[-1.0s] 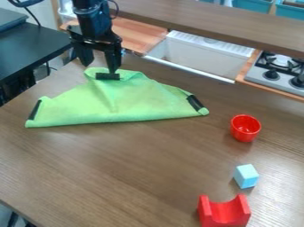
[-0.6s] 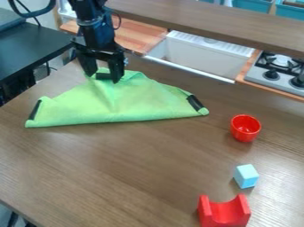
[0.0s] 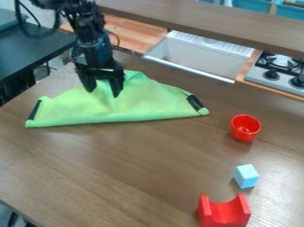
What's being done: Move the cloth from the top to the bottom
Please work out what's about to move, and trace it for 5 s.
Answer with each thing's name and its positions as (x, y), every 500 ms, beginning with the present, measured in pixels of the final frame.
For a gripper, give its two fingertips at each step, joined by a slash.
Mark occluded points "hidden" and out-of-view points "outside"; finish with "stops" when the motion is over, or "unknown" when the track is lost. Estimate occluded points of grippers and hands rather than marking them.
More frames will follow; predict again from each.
green cloth: (116, 100) (116, 101) (117, 103) (117, 117) (116, 138) (121, 133) (123, 114) (115, 100) (112, 102) (103, 137) (101, 152)
black robot gripper: (90, 92)/(115, 98) (91, 102)/(117, 106) (93, 110)/(119, 115) (93, 127)/(119, 133) (91, 149)/(118, 157) (94, 142)/(120, 149) (95, 120)/(120, 124) (91, 104)/(115, 105) (87, 110)/(112, 113) (80, 147)/(106, 153) (76, 164)/(102, 171)

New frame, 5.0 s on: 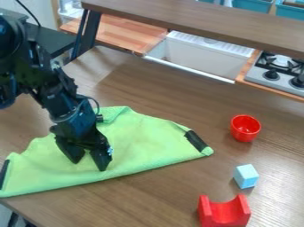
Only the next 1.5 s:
green cloth: (101, 152) (102, 135) (104, 118) (105, 105)
black robot gripper: (76, 164)/(102, 171) (77, 145)/(103, 151) (78, 127)/(103, 130) (78, 113)/(104, 114)

